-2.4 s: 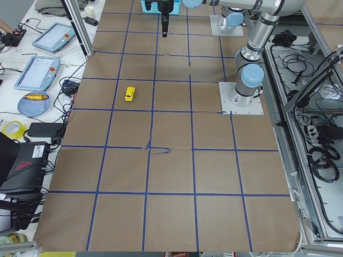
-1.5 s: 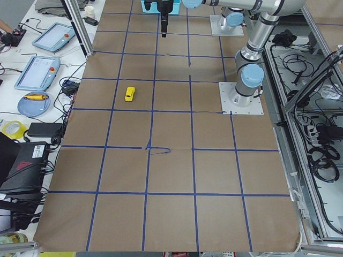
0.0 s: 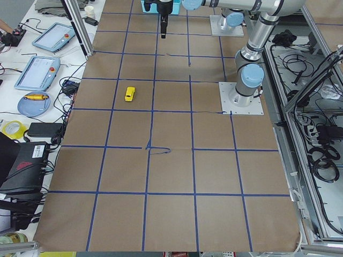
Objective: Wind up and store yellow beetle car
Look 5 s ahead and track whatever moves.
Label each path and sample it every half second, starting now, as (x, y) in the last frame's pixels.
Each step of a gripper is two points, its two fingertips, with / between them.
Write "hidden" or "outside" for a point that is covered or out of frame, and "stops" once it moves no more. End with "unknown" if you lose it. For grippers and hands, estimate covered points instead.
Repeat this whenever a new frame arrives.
robot's left gripper: (163, 39)/(164, 28) (163, 39)/(164, 28) (163, 39)/(164, 28) (163, 39)/(164, 28) (153, 41)/(156, 31) (139, 57)/(149, 49) (129, 75)/(144, 70) (125, 85)/(139, 84) (124, 90)/(138, 90) (123, 92)/(136, 92) (126, 93)/(134, 93)

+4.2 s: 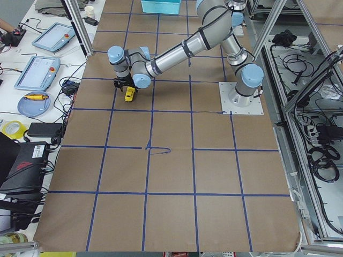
yellow beetle toy car: (130, 94) (129, 94) (129, 94) (129, 94) (129, 95) (129, 96) (129, 97) (129, 99) (129, 101) (128, 103) (128, 105)
robot's left gripper: (123, 91)/(137, 91) (124, 92)/(136, 93) (127, 93)/(133, 94) (127, 94)/(133, 94) (127, 94)/(133, 94) (127, 94)/(133, 95) (127, 96)/(133, 96) (126, 97)/(132, 97) (126, 100)/(132, 100) (126, 102)/(132, 102) (125, 104)/(132, 104)

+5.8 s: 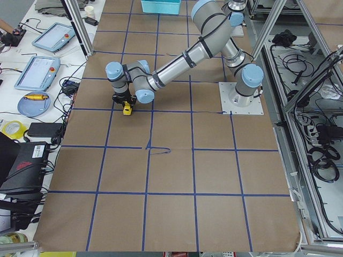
robot's left gripper: (125, 107)/(131, 107) (125, 108)/(131, 108) (125, 108)/(131, 109) (125, 108)/(132, 109) (120, 106)/(135, 107) (120, 106)/(134, 107) (121, 104)/(135, 104) (125, 85)/(139, 81) (137, 56)/(148, 48) (153, 40)/(161, 30) (160, 38)/(165, 27)
robot's right gripper: outside outside outside outside outside (165, 0)/outside (165, 0)/outside (165, 0)/outside outside outside (156, 10)/(149, 4)

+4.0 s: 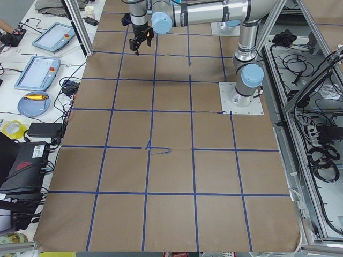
robot's left gripper: (138, 55)/(149, 47) (154, 39)/(161, 29) (160, 38)/(165, 27) (160, 38)/(164, 27) (160, 38)/(164, 27) (160, 38)/(164, 27) (160, 38)/(164, 27) stops
robot's right gripper: outside outside (156, 11)/(148, 5) (154, 21)/(144, 18) (153, 29)/(143, 27) (156, 34)/(146, 33) (155, 36)/(147, 35) (149, 25)/(144, 23) (151, 3)/(146, 2) outside outside

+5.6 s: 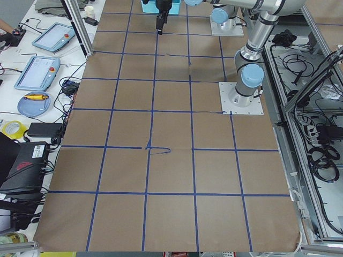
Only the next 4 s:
robot's right gripper: (165, 1)/(160, 1) (166, 3)/(161, 3) (167, 1)/(158, 0) outside outside outside outside outside outside

